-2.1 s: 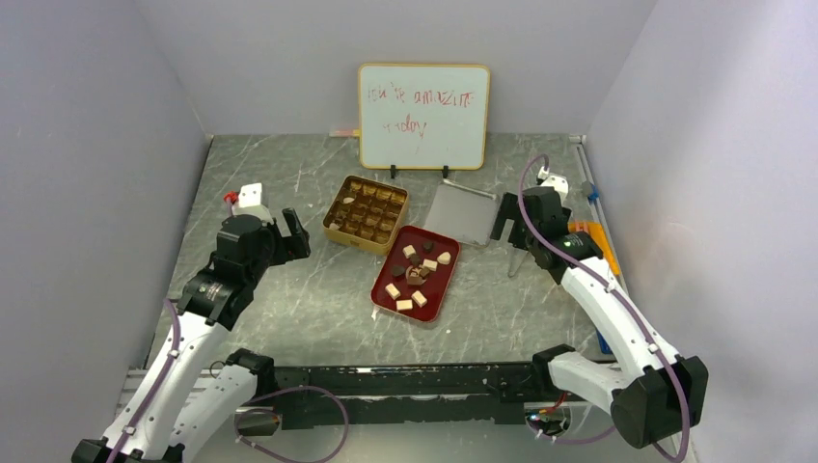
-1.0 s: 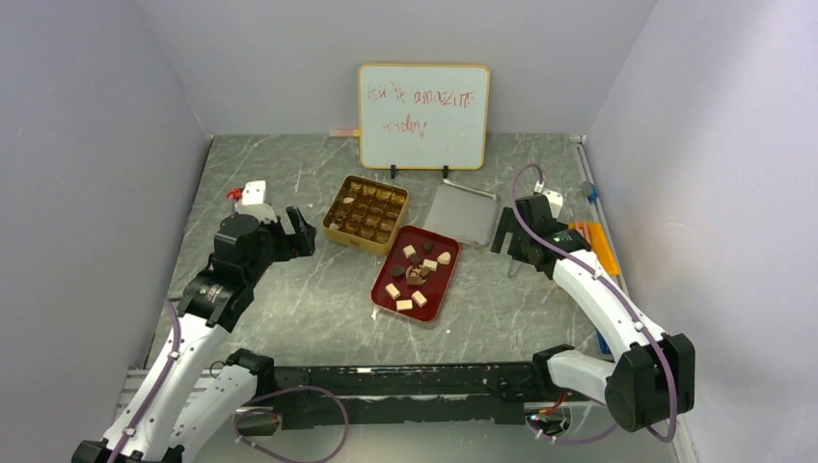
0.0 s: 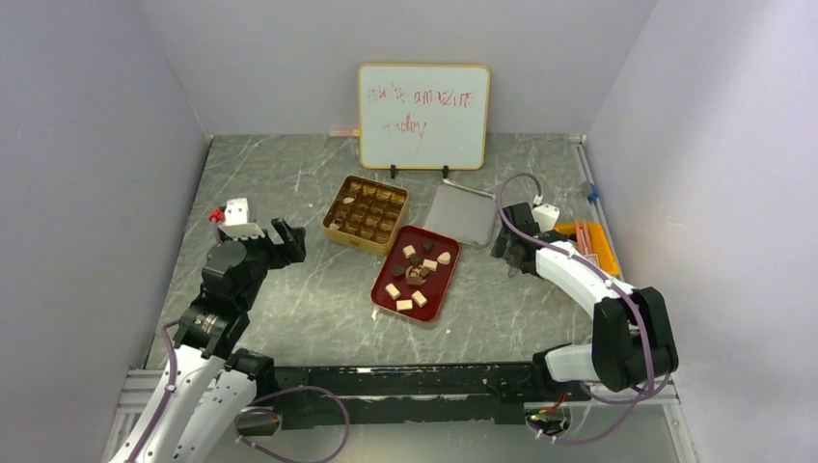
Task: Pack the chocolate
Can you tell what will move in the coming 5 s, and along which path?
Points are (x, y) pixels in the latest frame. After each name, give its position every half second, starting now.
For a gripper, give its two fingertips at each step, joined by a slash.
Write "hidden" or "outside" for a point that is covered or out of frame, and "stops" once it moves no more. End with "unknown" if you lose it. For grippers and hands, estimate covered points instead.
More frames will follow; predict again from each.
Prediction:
pink-tipped metal tongs: (521, 252) (521, 252) (521, 252) (520, 251) (517, 250) (518, 252) (509, 245) (466, 251) (439, 278) (433, 300) (434, 314)
robot's right gripper: (506, 253)/(536, 267) (505, 256)/(533, 269) (505, 259)/(530, 270) (504, 261)/(527, 272) (507, 250)/(527, 259) (516, 257)/(520, 259) (507, 248)/(513, 250) (462, 253)/(473, 254) (435, 284)/(446, 282) (432, 309)/(443, 305) (436, 321)/(448, 317)

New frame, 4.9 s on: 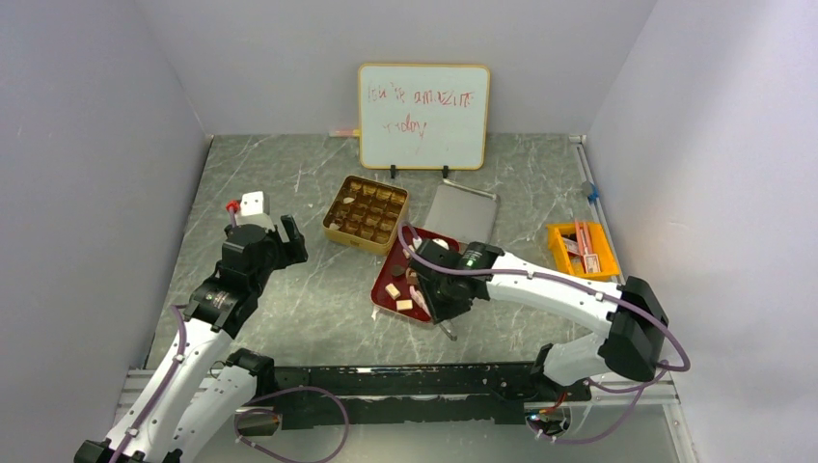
pink-tipped metal tongs: (433, 313) (436, 318) (439, 323) (438, 324) (432, 317) (419, 298) (401, 254) (405, 227) (403, 220) stops
white rectangular chocolate: (419, 298) (419, 298) (419, 298) (419, 298) (413, 289) (399, 267) (389, 229) hidden hidden hidden hidden
robot's right gripper: (435, 320)/(447, 315) (443, 329)/(454, 324) (442, 332)/(454, 327) (438, 333)/(450, 328) (443, 330)/(445, 329) (427, 308)/(430, 307) (406, 266)/(409, 265) (412, 237)/(416, 236) (408, 224)/(411, 223) stops

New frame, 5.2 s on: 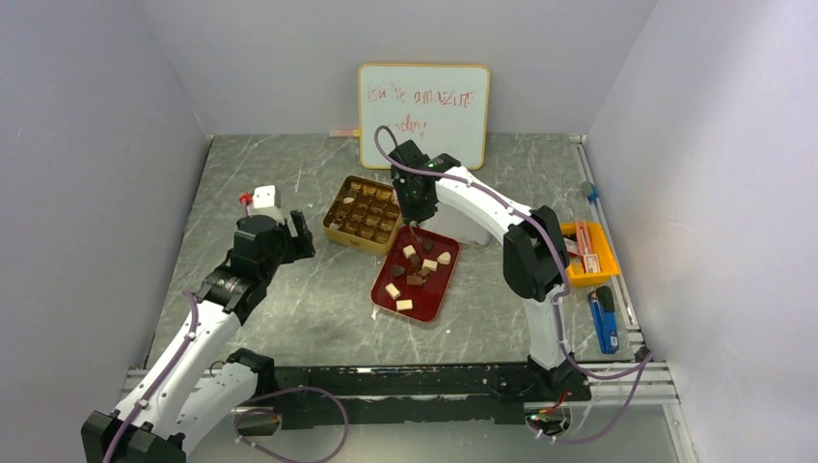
pink-tipped metal tongs: (405, 217) (414, 214) (420, 274) (419, 288) (418, 301) (417, 311) (405, 289) (394, 260) (390, 221) (384, 201) (383, 197)
white rectangular chocolate: (404, 304) (404, 304) (404, 304) (404, 304) (404, 303) (404, 302) (391, 277) (379, 244) (378, 204) (374, 186) (375, 183)
robot's right gripper: (408, 222)/(417, 220) (415, 221)/(422, 220) (422, 279)/(429, 276) (424, 313)/(435, 307) (420, 318)/(431, 311) (421, 317)/(430, 312) (417, 303)/(423, 299) (394, 266)/(401, 263) (397, 220)/(404, 218) (388, 207)/(395, 205) (388, 204)/(395, 202)

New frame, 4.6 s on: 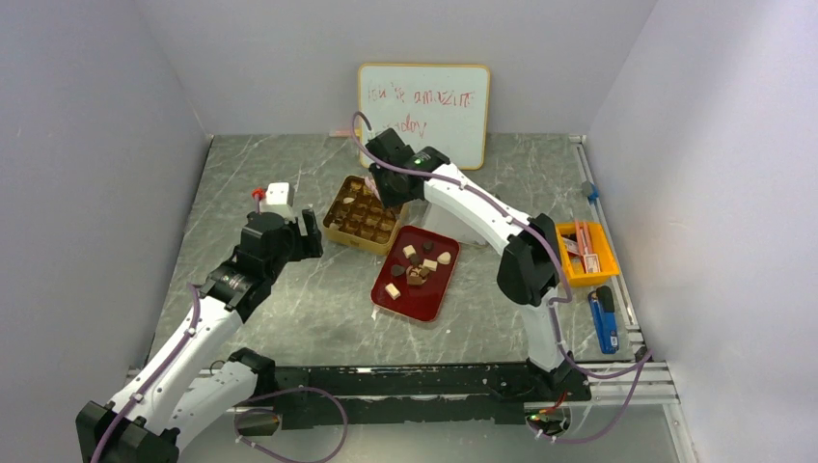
pink-tipped metal tongs: (382, 197) (383, 197) (390, 197) (390, 199) (390, 200) (390, 201) (390, 199) (398, 194) (405, 209) (409, 258) (411, 295)
robot's right gripper: (387, 203)/(394, 201) (389, 203)/(396, 201) (396, 207)/(402, 205) (393, 206)/(401, 203) (392, 207)/(402, 204) (392, 209)/(403, 205) (391, 206)/(402, 203) (396, 200)/(405, 198) (406, 199)/(412, 197) (405, 276)/(411, 272) (421, 302)/(426, 298)

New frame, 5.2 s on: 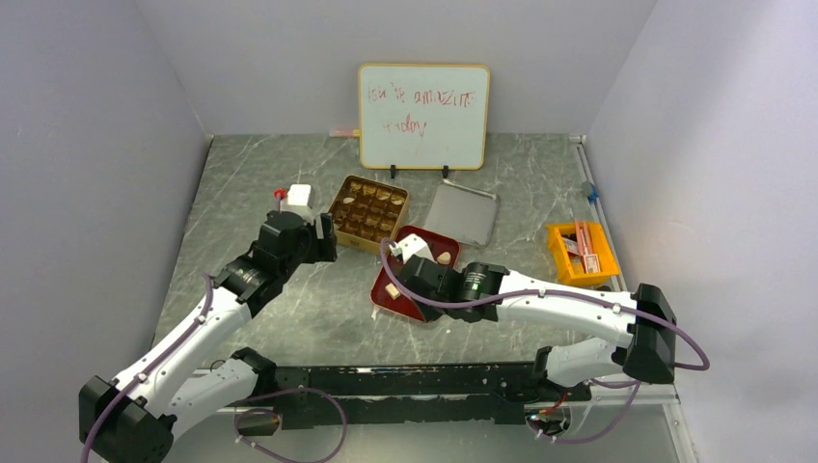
pink-tipped metal tongs: (410, 297) (408, 303) (409, 307) (408, 308) (408, 309) (408, 309) (405, 300) (391, 267) (382, 215) (369, 198) (372, 197)
white rectangular chocolate: (392, 290) (392, 290) hidden hidden hidden hidden hidden (374, 244) (366, 197) hidden hidden
robot's right gripper: (420, 304)/(427, 299) (410, 304)/(419, 297) (406, 306)/(416, 298) (406, 309)/(416, 301) (410, 316)/(420, 308) (412, 316)/(419, 311) (412, 308)/(419, 303) (397, 282)/(405, 277) (392, 225)/(399, 222) (374, 212)/(382, 208) (375, 205)/(383, 202)

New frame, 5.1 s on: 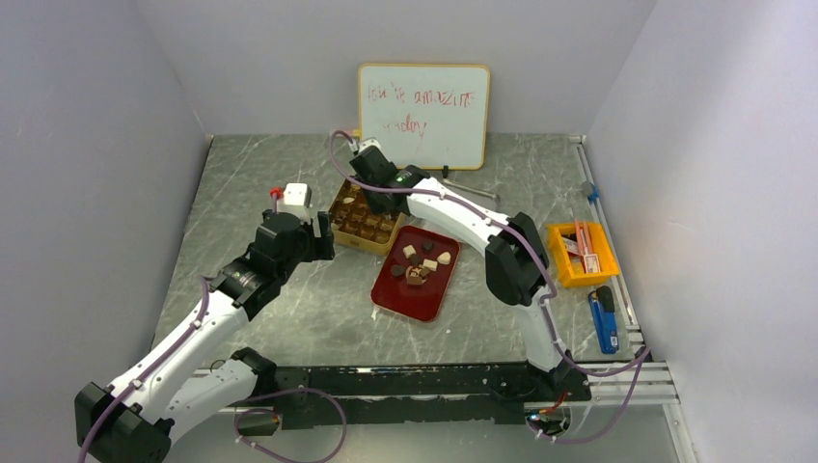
pink-tipped metal tongs: (373, 197) (376, 198) (377, 198) (378, 200) (378, 200) (379, 200) (392, 197) (413, 229) (430, 291) (437, 310) (436, 310)
robot's right gripper: (377, 204)/(384, 201) (378, 201)/(385, 198) (378, 201)/(385, 198) (381, 203)/(388, 200) (379, 204)/(387, 200) (380, 205)/(388, 202) (388, 199)/(394, 196) (410, 247)/(416, 244) (431, 299)/(439, 295) (432, 306)/(445, 300) (433, 313)/(445, 308)

